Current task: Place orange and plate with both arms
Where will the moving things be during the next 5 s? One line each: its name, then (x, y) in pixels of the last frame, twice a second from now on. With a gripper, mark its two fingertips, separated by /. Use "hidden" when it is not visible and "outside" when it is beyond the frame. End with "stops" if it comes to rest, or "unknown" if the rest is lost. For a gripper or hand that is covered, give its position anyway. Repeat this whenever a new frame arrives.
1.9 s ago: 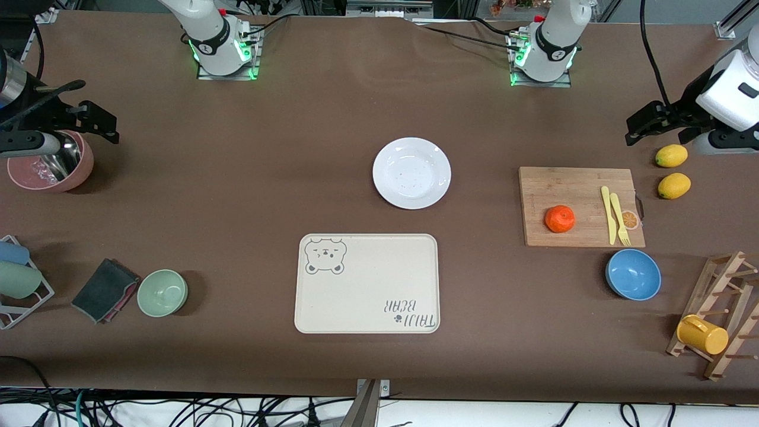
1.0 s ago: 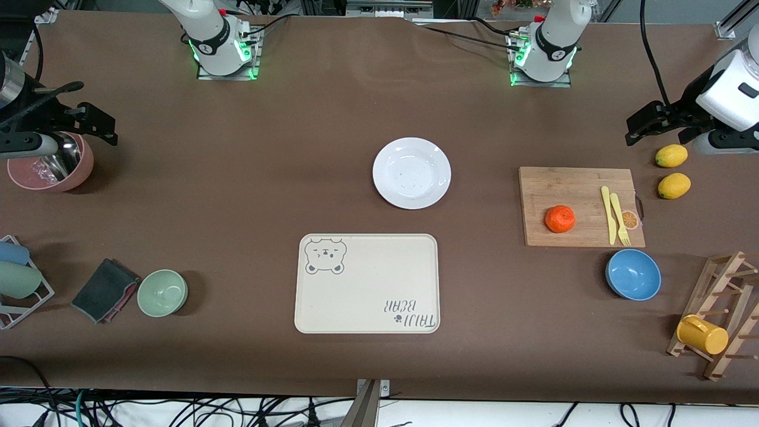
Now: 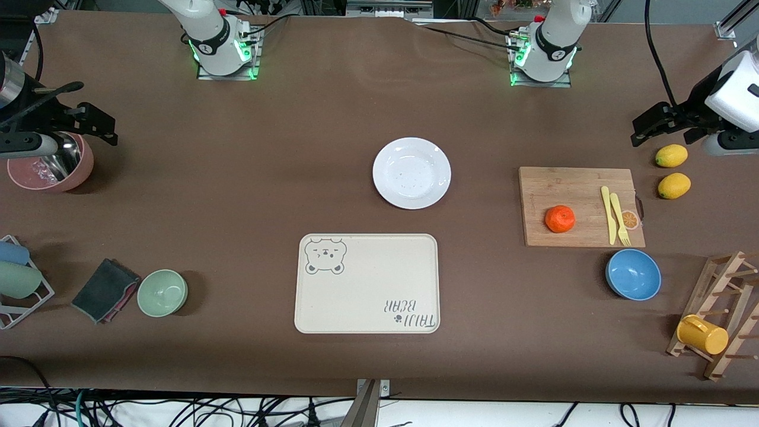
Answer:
robot's left gripper: (635, 141)/(684, 139) (636, 141)/(685, 139) (636, 141)/(685, 139) (637, 141)/(685, 139) (641, 142)/(689, 139) (640, 142)/(688, 139) (640, 142)/(688, 139) (635, 148)/(682, 145) (617, 161)/(660, 158) (599, 175)/(638, 172) (577, 194)/(613, 191)

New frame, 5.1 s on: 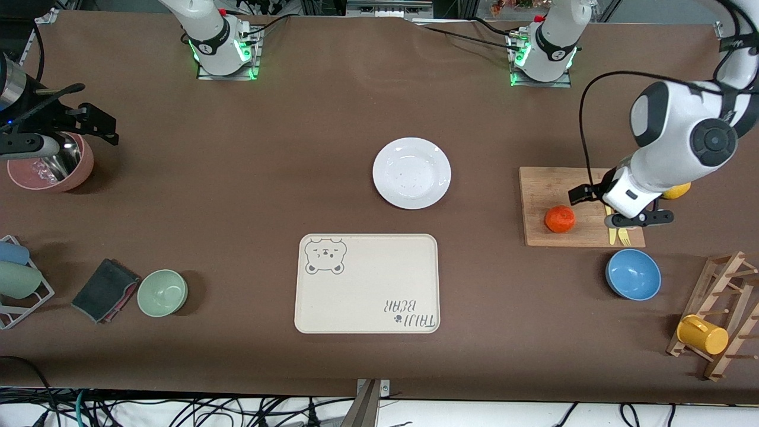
orange: (560, 218) (560, 218) (560, 218) (556, 218) (544, 217) (472, 194) (425, 175) (420, 173) (416, 171) stops
robot's left gripper: (573, 201)/(607, 198) (553, 218)/(584, 216) (546, 222)/(577, 220) (550, 224)/(573, 223) (535, 221)/(559, 221) (459, 195)/(483, 195) (416, 177)/(439, 176) (406, 174)/(428, 172) (401, 176)/(429, 174) (449, 189)/(480, 182) (545, 178)/(583, 177)
robot's right gripper: (66, 143)/(114, 141) (66, 143)/(114, 141) (66, 144)/(114, 141) (66, 144)/(115, 141) (66, 144)/(115, 141) (66, 144)/(114, 141) (66, 144)/(114, 141) (66, 144)/(114, 141) (66, 144)/(114, 141) (99, 145)/(144, 140) (206, 170)/(238, 161)

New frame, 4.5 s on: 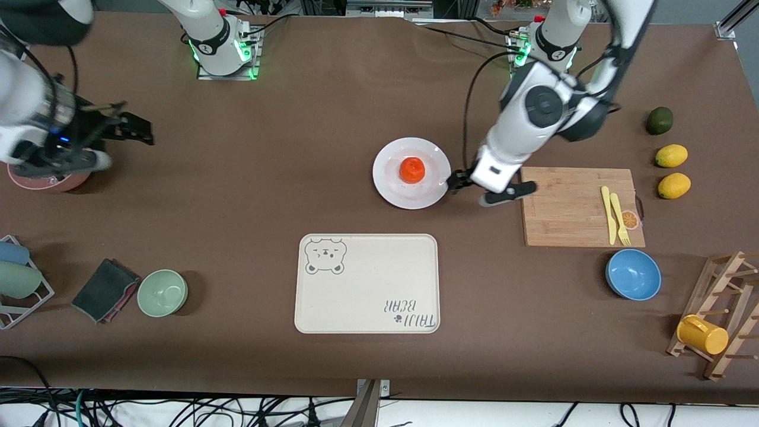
orange: (412, 170) (412, 170) (412, 170) (412, 170) (412, 170) (412, 170) (412, 170) (414, 171) (416, 172) (413, 189) (387, 241)
white plate: (412, 173) (412, 173) (412, 173) (412, 173) (412, 173) (412, 173) (412, 173) (414, 174) (416, 176) (412, 192) (385, 245)
robot's left gripper: (454, 189)/(485, 182) (552, 177)/(591, 176) (627, 168)/(670, 166) (620, 165)/(662, 164) (623, 166)/(666, 165) (623, 171)/(668, 165) (624, 171)/(670, 171) (627, 170)/(673, 173) (631, 170)/(678, 174) (646, 171)/(695, 174) (651, 172)/(700, 174)
robot's right gripper: (105, 146)/(149, 141) (210, 172)/(242, 163) (283, 189)/(307, 183) (342, 181)/(365, 172) (364, 175)/(382, 162) (361, 175)/(376, 160) (366, 178)/(381, 166) (383, 173)/(389, 169) (386, 176)/(386, 176) (382, 189)/(383, 189) (354, 235)/(355, 235)

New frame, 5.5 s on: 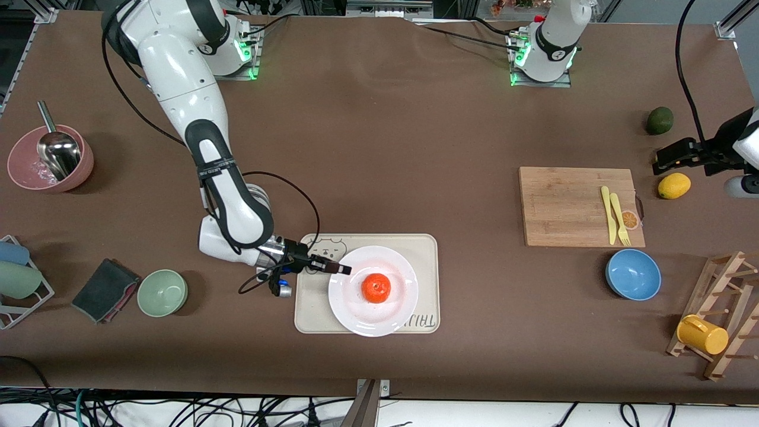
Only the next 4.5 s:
orange: (376, 288) (382, 285) (389, 282) stops
white plate: (374, 291) (380, 288) (386, 285) stops
robot's right gripper: (348, 270)/(349, 270) (363, 265)/(363, 265) (356, 264)/(364, 265) (327, 268)/(350, 264) (279, 267)/(311, 255) (167, 228)/(209, 218) (70, 178)/(115, 176) (21, 150)/(68, 154) (35, 136)/(82, 137) (44, 145)/(90, 147)

